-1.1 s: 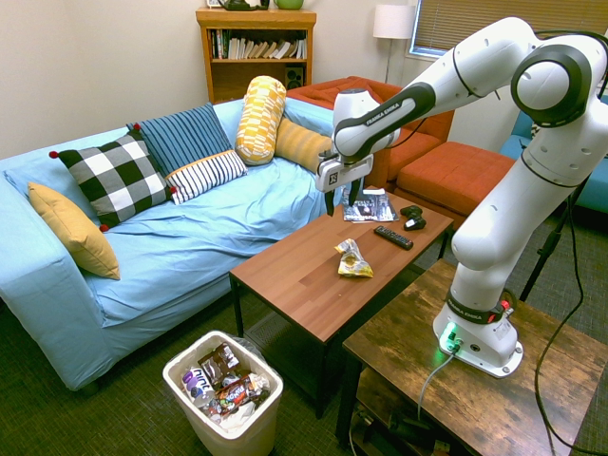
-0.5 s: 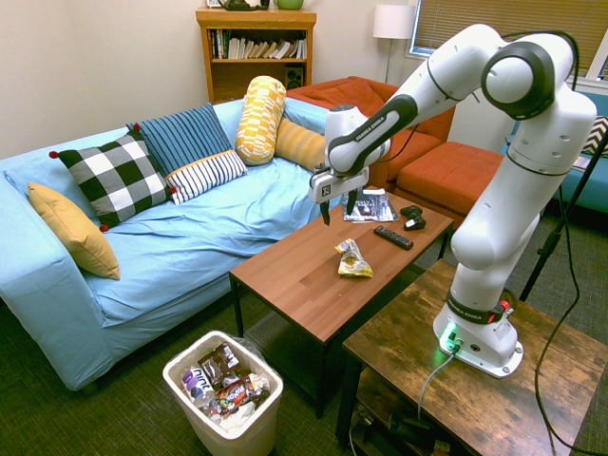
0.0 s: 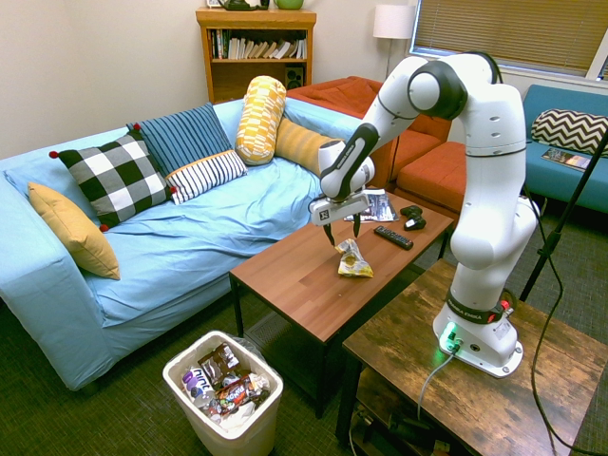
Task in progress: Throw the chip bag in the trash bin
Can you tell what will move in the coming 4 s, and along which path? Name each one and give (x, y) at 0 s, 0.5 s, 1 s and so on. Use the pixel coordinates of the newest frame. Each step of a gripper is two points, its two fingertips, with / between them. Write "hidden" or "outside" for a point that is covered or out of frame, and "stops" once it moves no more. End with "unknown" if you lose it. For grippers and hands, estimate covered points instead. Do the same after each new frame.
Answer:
yellow chip bag: (353, 259) (353, 259) (353, 260) (350, 258) (332, 252) (282, 279) (244, 327) (237, 342) (232, 351)
robot gripper: (333, 246)/(356, 237) (336, 260)/(358, 252) (337, 260)/(356, 253) (338, 255)/(348, 250) (319, 246)/(325, 243) (266, 274)/(271, 269) (225, 323)/(229, 318) (217, 337)/(222, 331) (212, 345)/(224, 332)

